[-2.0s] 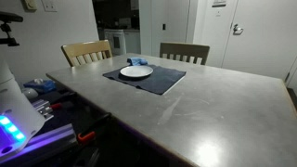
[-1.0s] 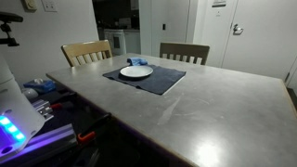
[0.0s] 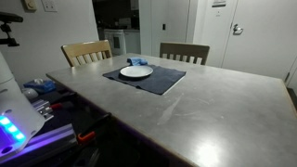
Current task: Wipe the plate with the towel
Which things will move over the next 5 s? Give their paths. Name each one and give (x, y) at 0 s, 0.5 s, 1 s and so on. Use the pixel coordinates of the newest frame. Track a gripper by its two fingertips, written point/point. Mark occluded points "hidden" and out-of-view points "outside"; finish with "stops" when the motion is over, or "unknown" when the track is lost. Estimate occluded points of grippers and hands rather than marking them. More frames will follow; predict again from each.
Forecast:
gripper: outside outside outside outside (156, 3)/(140, 3) (155, 10)/(140, 10) (151, 22)/(137, 20) (150, 22)/(137, 19) (141, 32)/(131, 29) (138, 46)/(129, 44) (139, 54)/(129, 53)

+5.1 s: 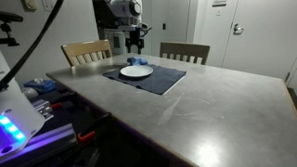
blue towel: (137, 62) (137, 62) (137, 62) (137, 62) (138, 62) (137, 61) (133, 57) (131, 52) (131, 57) (132, 64) (132, 69)
gripper: (139, 54)/(129, 53) (138, 57)/(128, 56) (138, 59)/(129, 58) (136, 60)/(132, 60) (135, 63)/(134, 63) (134, 62)/(133, 62) (128, 57)/(127, 57) (127, 51)/(126, 51) (129, 59)/(129, 59) (128, 70)/(127, 70) (126, 72)/(125, 71)

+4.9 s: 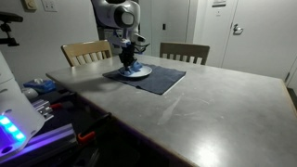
blue towel: (131, 68) (133, 70) (135, 71) (140, 71) (144, 70) (136, 68) (130, 69) (130, 71) (134, 72) (139, 70) (134, 69)
gripper: (127, 71)/(126, 71) (127, 73)/(127, 73) (128, 75)/(128, 75) (133, 75)/(133, 75) (141, 72)/(140, 72) (133, 70)/(132, 69) (125, 72)/(125, 71) (125, 74)/(125, 74) (128, 75)/(128, 75) (136, 72)/(136, 72) (129, 71)/(129, 70)

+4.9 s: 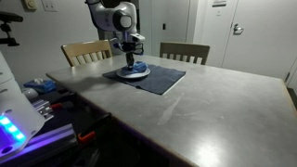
blue towel: (135, 68) (132, 71) (134, 72) (139, 71) (136, 68) (128, 69) (128, 70) (134, 64) (135, 46) (132, 49) (133, 58)
gripper: (130, 71)/(130, 70) (124, 74)/(123, 74) (127, 76)/(127, 76) (135, 74)/(135, 74) (133, 71)/(133, 70) (125, 72)/(124, 71) (123, 73)/(123, 73) (130, 64)/(129, 64) (130, 47)/(130, 47) (127, 50)/(127, 50) (130, 59)/(129, 59)

